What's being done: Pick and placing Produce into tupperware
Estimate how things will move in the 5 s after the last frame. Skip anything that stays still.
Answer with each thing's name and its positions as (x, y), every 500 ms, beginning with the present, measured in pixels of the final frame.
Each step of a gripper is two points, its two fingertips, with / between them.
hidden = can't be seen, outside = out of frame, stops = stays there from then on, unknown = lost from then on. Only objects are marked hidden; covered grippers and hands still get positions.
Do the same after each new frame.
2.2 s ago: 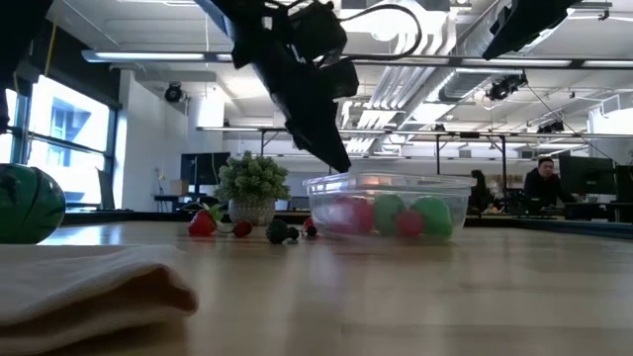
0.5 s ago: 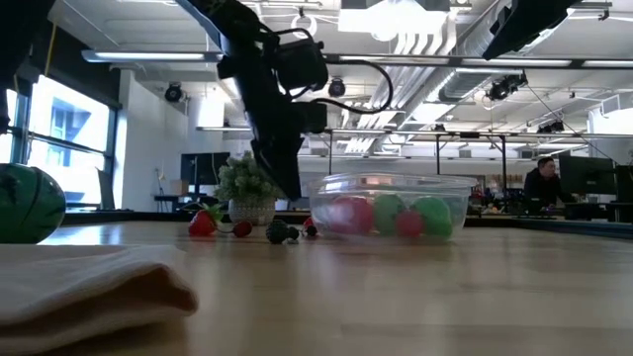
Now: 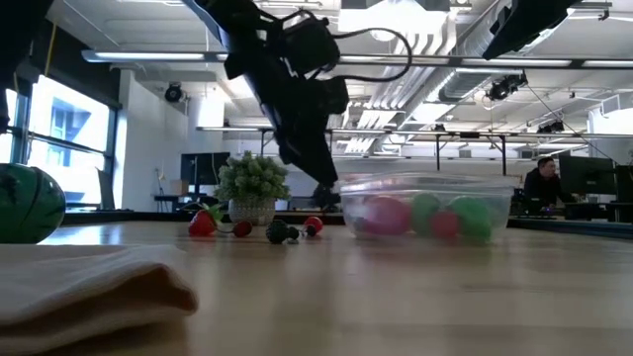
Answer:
bright red cherry: (313, 225) (313, 225) (313, 225) (313, 225) (311, 225) (281, 225) (216, 226) (201, 226) (200, 226) (201, 226) (206, 226)
robot's left gripper: (332, 186)/(334, 181) (332, 189)/(334, 185) (314, 173)/(315, 171) (317, 179)/(316, 174) (315, 200)/(315, 198) (318, 221)/(318, 222) (295, 229)/(295, 230) (291, 232)/(286, 231) (311, 226)/(307, 228) (312, 234)/(308, 237) (312, 235)/(308, 239)

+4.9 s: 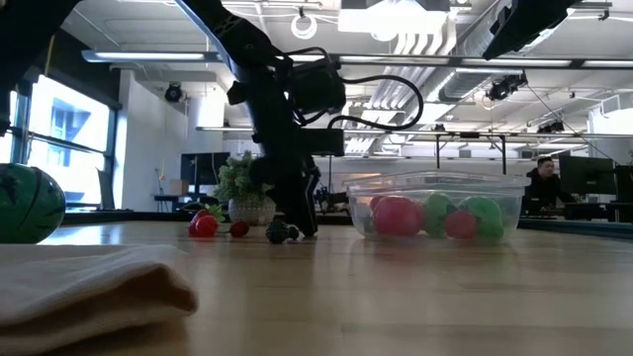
clear plastic tupperware: (436, 207) (436, 207) (436, 207) (436, 207) (436, 207) (434, 206) (422, 203) (410, 200) (397, 199) (377, 206) (376, 206)
small dark blueberry: (311, 230) (311, 230) (311, 230) (315, 219) (346, 161) (391, 118) hidden hidden hidden hidden hidden
robot's left gripper: (312, 235)/(308, 238) (310, 237)/(307, 239) (308, 239)/(307, 239) (302, 232)/(301, 232) (347, 164)/(346, 163) (396, 130)/(396, 129) (375, 184)/(375, 183) (352, 196)/(351, 196) (338, 202)/(338, 202) (326, 207)/(325, 207) (326, 207)/(325, 207)

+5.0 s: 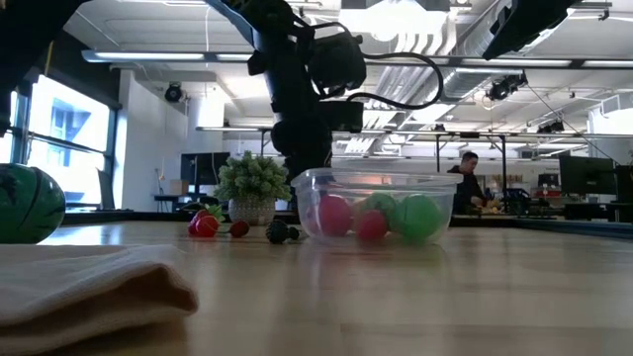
clear plastic tupperware: (376, 206) (361, 206) (337, 207) stops
small dark blueberry: (293, 233) (289, 233) (269, 233) stops
robot's left gripper: (326, 207)/(325, 207) (319, 206)/(318, 209) (297, 205)/(296, 211) (316, 203)/(316, 208) (328, 182)/(329, 185) (297, 116)/(298, 113) (236, 91)/(236, 84) (164, 98)/(151, 77) (81, 105)/(65, 82) (48, 75)/(30, 57) (9, 67)/outside

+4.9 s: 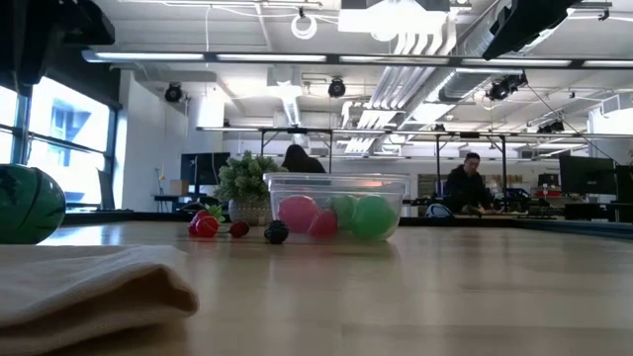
green toy watermelon: (22, 204) (22, 204) (22, 204) (22, 204) (22, 204) (22, 204) (20, 204) (18, 205) (19, 205) (20, 205) (57, 180)
robot's left gripper: (26, 81)/(5, 70) (55, 72)/(19, 56) (72, 104)/(6, 76) (51, 151)/outside (61, 170)/outside (54, 200)/outside (52, 216)/outside (53, 216)/outside (38, 238)/outside (38, 238)/outside (39, 238)/outside

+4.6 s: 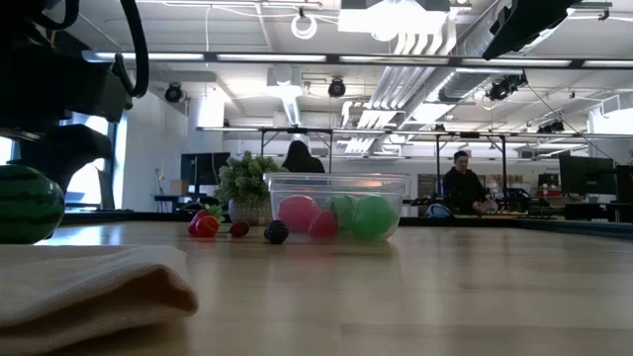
green toy watermelon: (20, 205) (66, 173) (112, 142) (158, 111) (285, 84) (321, 137) (318, 206) stops
robot's left gripper: (37, 238)/outside (41, 238)/outside (57, 234)/outside (183, 135)/(157, 140) (314, 84)/(323, 77) (326, 158)/(337, 151) (325, 177)/(334, 174) (276, 157)/(282, 149) (173, 123)/(173, 118) (71, 140)/(76, 129) outside

